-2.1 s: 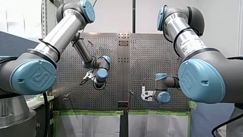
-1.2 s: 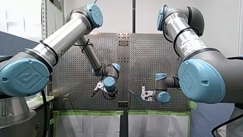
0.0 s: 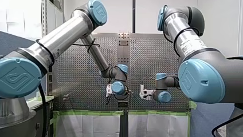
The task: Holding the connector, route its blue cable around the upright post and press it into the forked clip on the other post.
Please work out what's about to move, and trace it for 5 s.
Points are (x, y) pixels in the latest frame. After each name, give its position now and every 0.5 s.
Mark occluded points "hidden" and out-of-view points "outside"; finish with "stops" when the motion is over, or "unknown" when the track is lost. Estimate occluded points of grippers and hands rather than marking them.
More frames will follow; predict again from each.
robot's left gripper: (126, 91) (124, 95) (125, 94) (126, 96) (128, 94) (128, 91) (123, 91) (121, 91) (122, 92) (123, 94) (123, 96)
robot's right gripper: (147, 92) (145, 93) (146, 93) (146, 92) (146, 92) (145, 92) (145, 92) (145, 92) (145, 92) (147, 95) (150, 100)

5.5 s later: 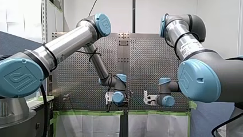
robot's right gripper: (151, 98) (153, 98) (153, 96) (153, 95) (153, 94) (153, 94) (153, 94) (153, 92) (155, 89) stops

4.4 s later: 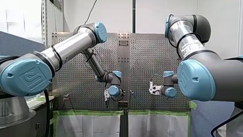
robot's left gripper: (121, 93) (122, 96) (125, 101) (124, 97) (127, 94) (131, 95) (130, 95) (128, 95) (127, 94) (125, 89) (121, 85)

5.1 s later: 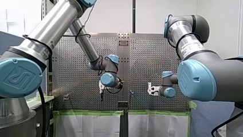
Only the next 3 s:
robot's left gripper: (121, 85) (117, 82) (113, 78) (111, 72) (108, 68) stops
robot's right gripper: (155, 89) (154, 89) (154, 89) (154, 89) (155, 89) (157, 89) (158, 80)

